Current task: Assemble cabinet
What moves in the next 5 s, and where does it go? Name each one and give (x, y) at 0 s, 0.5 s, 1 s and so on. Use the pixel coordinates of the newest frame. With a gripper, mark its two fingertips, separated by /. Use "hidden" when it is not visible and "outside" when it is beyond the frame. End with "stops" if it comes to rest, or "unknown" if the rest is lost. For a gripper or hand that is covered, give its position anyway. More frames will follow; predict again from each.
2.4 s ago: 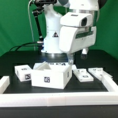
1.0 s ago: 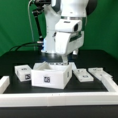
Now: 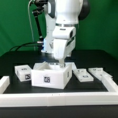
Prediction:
white cabinet body: (52, 75) (52, 75) (52, 75) (52, 75) (52, 76) (57, 80) (60, 81) (78, 84) (91, 85) stops
gripper: (63, 67)/(68, 61) (62, 73)/(67, 67) (63, 72)/(65, 70) (64, 71)/(65, 71) (63, 71)/(63, 71) (66, 76)/(66, 76) (67, 77)/(67, 76) (81, 78)/(81, 78) (93, 79)/(93, 79) (94, 81)/(92, 78) (95, 75)/(90, 68)

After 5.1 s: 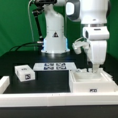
white cabinet door: (100, 74) (100, 74) (100, 74) (100, 73) (99, 73) (100, 73) (99, 72) (93, 64) (91, 66) (87, 66) (89, 65)
gripper: (95, 72)/(91, 66) (96, 67)/(91, 62) (98, 68)/(92, 63) (103, 73)/(96, 67) (102, 74)/(96, 68) (100, 72)/(98, 71) (99, 71)/(98, 70) (94, 63)/(93, 62) (92, 64)/(91, 63) (87, 65)/(86, 64) (88, 64)/(88, 64)

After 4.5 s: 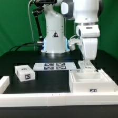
white cabinet door: (87, 66) (89, 65) (90, 65) (91, 66) (92, 67) (93, 69) (96, 73) (99, 76) (99, 76) stops
gripper: (87, 65)/(86, 64) (88, 64)/(88, 64) (89, 63)/(89, 63) (90, 64)/(90, 64) (91, 66)/(90, 65) (93, 68)/(92, 67) (95, 71)/(95, 71) (98, 74)/(97, 74) (98, 75)/(98, 75) (99, 75)/(96, 72) (98, 65)/(94, 59)

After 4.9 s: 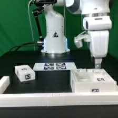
white cabinet door: (83, 75) (83, 75) (83, 75) (83, 75) (83, 75) (83, 75) (83, 75) (83, 74) (82, 74) (80, 70) (78, 67)
gripper: (98, 67)/(94, 61) (93, 62)/(89, 57) (92, 63)/(85, 58) (89, 64)/(79, 59) (88, 65)/(78, 60) (87, 71)/(78, 64) (87, 75)/(78, 67) (84, 72)/(80, 69) (83, 70)/(82, 70) (81, 66)/(80, 66) (79, 61)/(78, 60)

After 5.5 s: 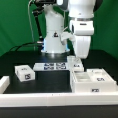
white cabinet door: (75, 64) (76, 64) (76, 65) (77, 65) (78, 64) (78, 65) (78, 65) (78, 65) (79, 65) (79, 66) (79, 66)
gripper: (77, 61)/(77, 60) (77, 61)/(77, 60) (78, 62)/(78, 61) (78, 62)/(78, 61) (81, 61)/(80, 60) (79, 62)/(79, 61) (80, 62)/(79, 61) (80, 62)/(80, 62) (82, 62)/(81, 62) (81, 63)/(81, 63) (80, 64)/(80, 63)

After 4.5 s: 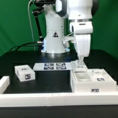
white cabinet door: (79, 66) (79, 66) (78, 66) (78, 66) (78, 66) (78, 66) (78, 66) (78, 68) (78, 69) (78, 69) (79, 70)
gripper: (81, 63)/(81, 63) (80, 64)/(80, 63) (80, 64)/(79, 63) (79, 63)/(79, 63) (81, 62)/(80, 62) (79, 63)/(79, 63) (79, 63)/(79, 63) (79, 66)/(79, 65) (79, 66)/(79, 66) (79, 66)/(79, 66) (81, 67)/(80, 66)

